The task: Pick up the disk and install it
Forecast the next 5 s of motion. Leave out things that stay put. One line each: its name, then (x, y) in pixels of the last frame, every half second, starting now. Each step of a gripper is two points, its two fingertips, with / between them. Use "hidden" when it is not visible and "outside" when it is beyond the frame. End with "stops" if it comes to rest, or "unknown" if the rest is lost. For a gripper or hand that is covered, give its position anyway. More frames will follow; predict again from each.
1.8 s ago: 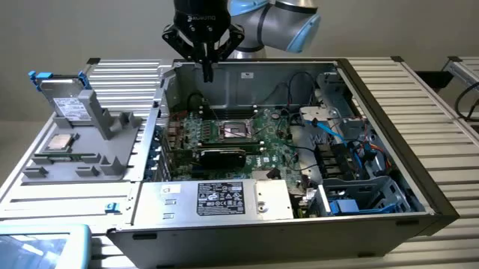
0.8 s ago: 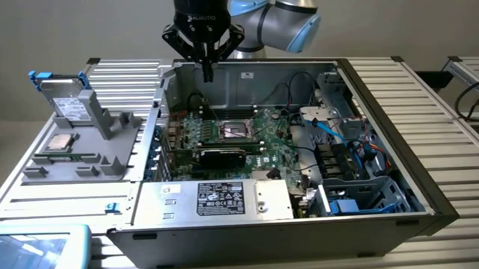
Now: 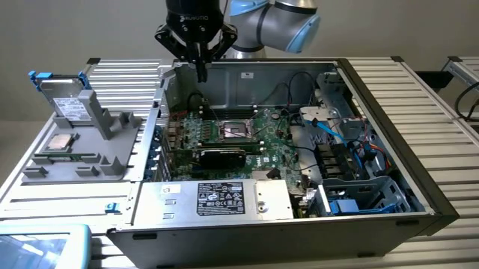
gripper: (203, 79)/(202, 79) (191, 79)/(191, 79) (179, 79)/(178, 79) (167, 79)/(167, 79) (155, 80)/(155, 80) (142, 80)/(142, 80) (129, 80)/(129, 80) (116, 80)/(116, 80) (104, 80)/(103, 80) (97, 75)/(97, 75) (100, 69)/(100, 69)

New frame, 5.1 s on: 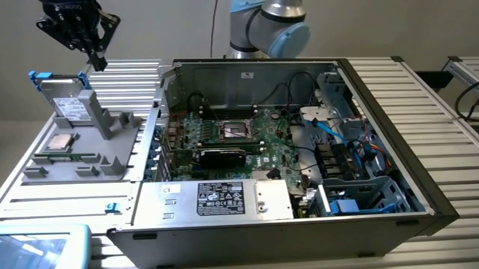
gripper: (101, 68)/(100, 68) (98, 64)/(98, 64) (90, 61)/(89, 61) (85, 59)/(85, 59) (79, 58)/(78, 58) (72, 57)/(71, 57) (65, 56)/(65, 56) (58, 55)/(57, 55) (51, 55)/(51, 55) (45, 52)/(45, 52) (40, 50)/(40, 50)

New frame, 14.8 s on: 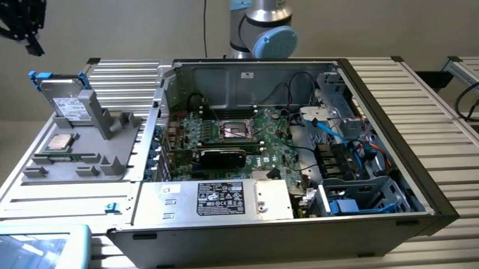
gripper: (36, 53)/(36, 53) (37, 53)/(36, 53) (37, 53)/(37, 53) (38, 53)/(37, 53) (38, 53)/(38, 53) (38, 53)/(38, 53) (38, 53)/(38, 53) (39, 51)/(35, 55) (41, 48)/(31, 58) (43, 47)/(30, 59) (43, 48)/(29, 61)

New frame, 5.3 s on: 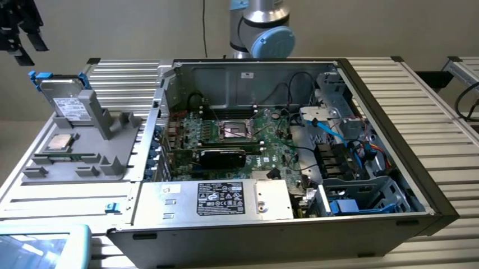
gripper: (40, 50)/(27, 64) (42, 54)/(29, 67) (43, 58)/(31, 71) (44, 61)/(32, 75) (47, 65)/(35, 79) (49, 68)/(38, 82) (51, 72)/(40, 86) (52, 72)/(41, 86) (53, 73)/(43, 88) (55, 76)/(45, 91) (57, 80)/(47, 94)

